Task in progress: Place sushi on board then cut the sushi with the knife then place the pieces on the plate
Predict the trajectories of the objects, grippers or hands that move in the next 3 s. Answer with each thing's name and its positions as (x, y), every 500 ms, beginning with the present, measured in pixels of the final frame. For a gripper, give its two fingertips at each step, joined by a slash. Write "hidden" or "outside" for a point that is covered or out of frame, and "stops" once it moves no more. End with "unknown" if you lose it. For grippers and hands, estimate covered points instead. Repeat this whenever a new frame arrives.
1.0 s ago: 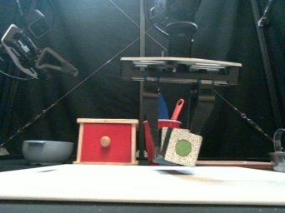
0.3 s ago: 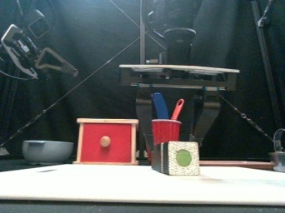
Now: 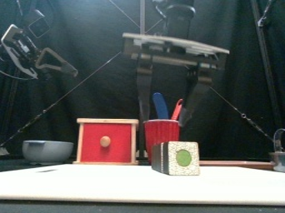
robot's left gripper: (69, 68)/(69, 68) (69, 68)/(69, 68) (71, 68)/(70, 68) (75, 67)/(75, 67) (75, 70)/(75, 69) stops
robot's right gripper: (145, 116)/(182, 120) (149, 68)/(173, 76) (165, 58)/(180, 67) (173, 77)/(181, 87) (166, 88)/(173, 101) (167, 98)/(174, 110) (172, 103)/(179, 115)

